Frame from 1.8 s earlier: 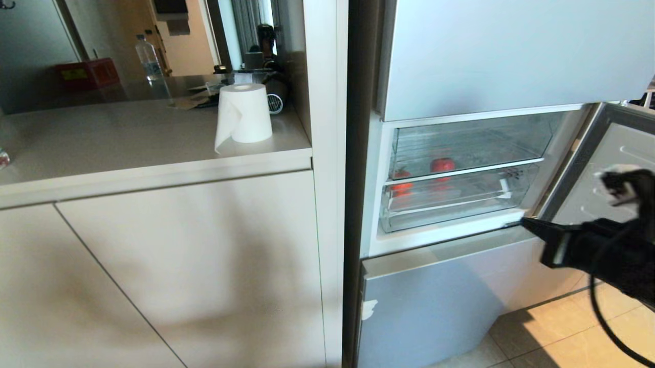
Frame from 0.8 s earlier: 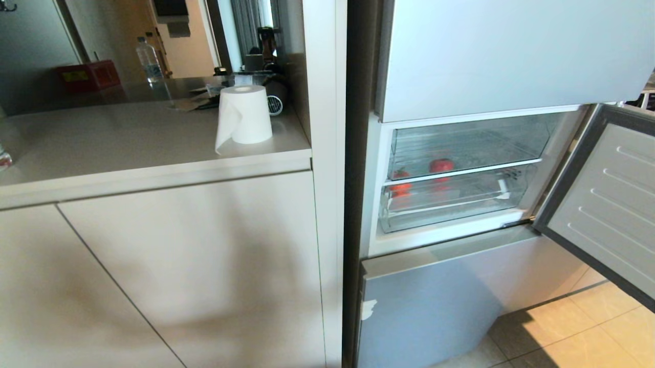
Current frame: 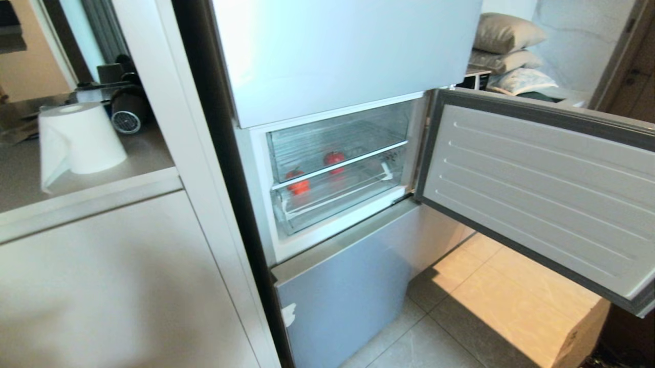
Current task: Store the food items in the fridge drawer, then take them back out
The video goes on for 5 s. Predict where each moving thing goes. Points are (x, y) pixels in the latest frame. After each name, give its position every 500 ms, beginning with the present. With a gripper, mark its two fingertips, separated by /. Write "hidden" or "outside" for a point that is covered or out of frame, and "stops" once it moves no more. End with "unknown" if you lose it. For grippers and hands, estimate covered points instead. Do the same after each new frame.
silver middle fridge door: (532, 184) (504, 173) (503, 173) (503, 173) (503, 173) (503, 173) (502, 176) (499, 188) (488, 201) (466, 213) (396, 213)
clear plastic fridge drawer: (341, 189) (301, 191) stops
small orange pumpkin: (297, 183) (261, 187) stops
round red fruit: (335, 163) (298, 164) (296, 165) (296, 165) (296, 165) (296, 165) (296, 165) (296, 165) (296, 165) (296, 165) hidden
robot's right gripper: outside outside outside outside outside outside outside outside outside (542, 180)/(542, 180) (429, 180)/(429, 180)

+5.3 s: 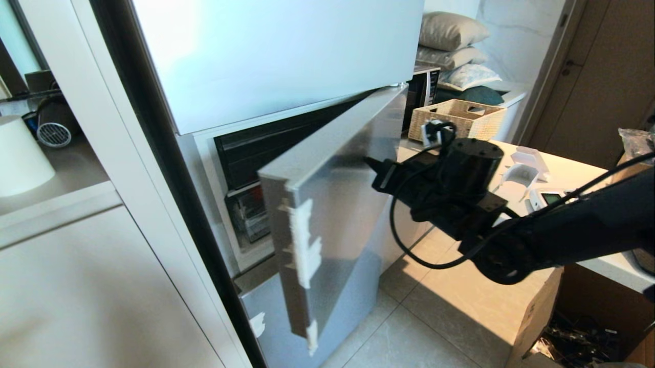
silver middle fridge door: (346, 206) (311, 191) (305, 187) stops
robot's left gripper: outside outside outside outside outside outside outside outside (104, 230)/(105, 230) (165, 188)/(167, 188) (173, 171)/(175, 170)
robot's right gripper: (365, 159)/(365, 160) (330, 181)/(331, 181) (419, 189)/(420, 189) (644, 289)/(645, 288) outside outside stops

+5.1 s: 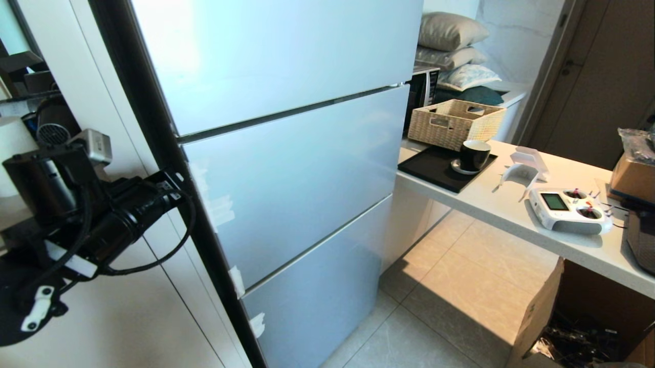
silver middle fridge door: (302, 184) (302, 184) (305, 187) (316, 195) (342, 204) (400, 212) (468, 199) (500, 183) (503, 175) (503, 177) (519, 183)
clear plastic fridge drawer: hidden hidden hidden hidden (299, 191) (299, 191) (299, 191) (299, 191) (299, 191) (299, 191) (316, 189)
small orange pumpkin: hidden hidden hidden hidden hidden (259, 187) (259, 187) (259, 187) (259, 187) (259, 187) (275, 185)
round red fruit: hidden hidden hidden hidden hidden (296, 165) (296, 165) (296, 165) (296, 165) (296, 165) (312, 163)
robot's left gripper: (174, 170)/(176, 169) (194, 171)/(195, 171) (199, 180)/(201, 179) (227, 192)/(228, 192) (223, 226)/(224, 226) (111, 199)/(113, 198) outside outside outside outside outside

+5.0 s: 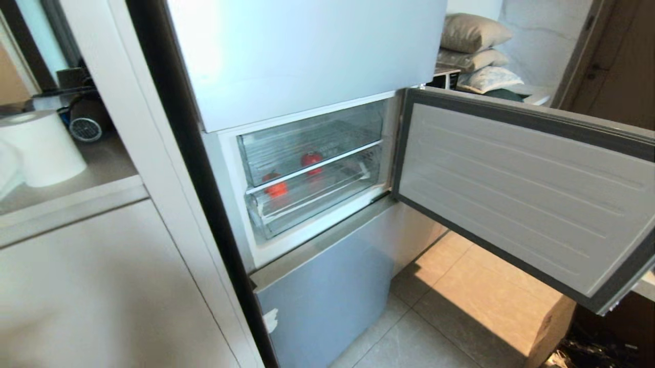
silver middle fridge door: (519, 183) (597, 203) hidden hidden hidden hidden hidden hidden hidden hidden hidden
clear plastic fridge drawer: (316, 189) (404, 190) (460, 201) (514, 212) (554, 220) stops
small orange pumpkin: (275, 185) (354, 182) (404, 188) (453, 195) (488, 199) stops
round red fruit: (312, 163) (394, 165) (449, 174) (502, 183) (540, 190) stops
robot's right gripper: outside outside outside outside outside (558, 259)/(559, 259) (497, 233)/(523, 232) (479, 229)/(514, 227) (470, 226)/(507, 223) (464, 223)/(501, 223) (464, 217)/(502, 218)

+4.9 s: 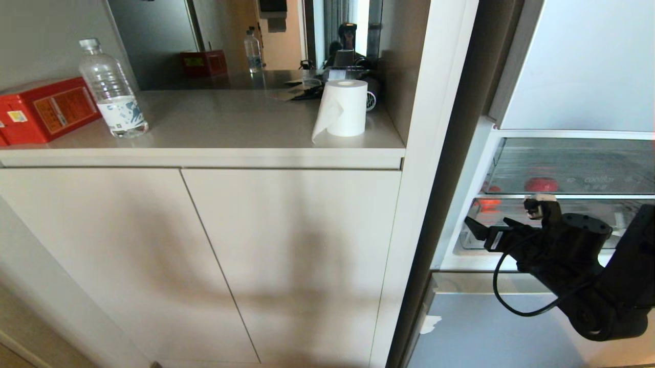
clear plastic fridge drawer: (554, 220) (554, 220) (554, 220) (558, 224) (571, 236) (578, 243) (578, 243) (578, 243) (581, 246) (591, 258) (595, 262)
small orange pumpkin: (488, 199) (488, 199) (488, 199) (492, 203) (503, 215) (509, 222) (509, 222) (509, 222) (512, 225) (522, 237) (526, 241)
round red fruit: (540, 190) (541, 190) (542, 190) (547, 194) (561, 206) (569, 213) (569, 213) (569, 213) (572, 215) (585, 226) (590, 230)
robot's right gripper: (464, 217)/(502, 218) (464, 216)/(495, 216) (465, 215)/(470, 215) (472, 223)/(474, 223) (492, 243)/(495, 243) (514, 259)/(544, 260) (556, 225)/(596, 231) (567, 207)/(568, 208) (545, 225)/(546, 225) (591, 252)/(593, 252) (603, 256)/(604, 256)

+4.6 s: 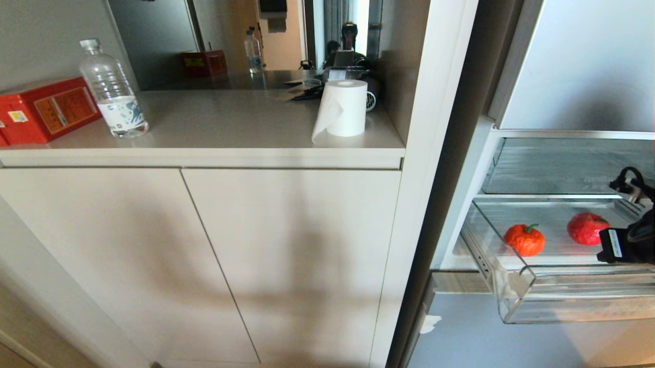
clear plastic fridge drawer: (594, 261) (596, 263) (598, 265) (602, 270) (612, 282) (615, 286) stops
small orange pumpkin: (524, 240) (526, 241) (527, 243) (531, 248) (540, 259) stops
round red fruit: (588, 229) (590, 230) (593, 231) (598, 236) (608, 246) stops
robot's right gripper: (596, 254)/(597, 254) (607, 258)/(608, 258) (609, 250)/(611, 251) (626, 262)/(628, 262) (647, 272)/(649, 272) outside outside (621, 228)/(653, 234) (596, 229)/(644, 237) (581, 243)/(632, 253) (576, 245)/(626, 255)

